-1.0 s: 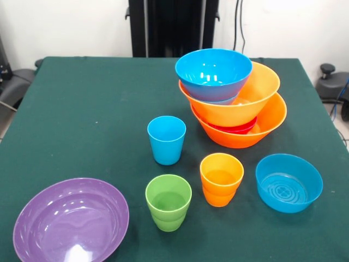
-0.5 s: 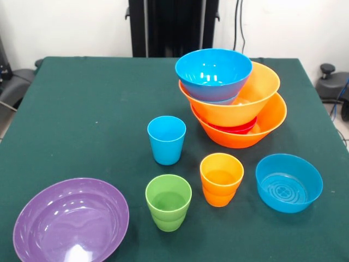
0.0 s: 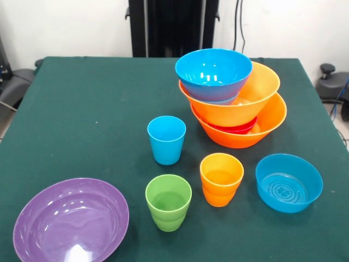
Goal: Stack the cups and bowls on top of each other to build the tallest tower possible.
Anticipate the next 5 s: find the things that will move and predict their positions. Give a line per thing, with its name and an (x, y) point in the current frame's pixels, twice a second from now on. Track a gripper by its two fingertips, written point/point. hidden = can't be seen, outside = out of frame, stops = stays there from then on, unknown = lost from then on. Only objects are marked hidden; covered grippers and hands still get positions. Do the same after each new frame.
robot gripper: outside outside (100, 31)/(126, 28) (84, 50)/(112, 45) (73, 67)/(103, 61) (92, 96)/(118, 86) (114, 126)/(136, 112) (133, 148)/(152, 133) (139, 156)/(158, 140) stops

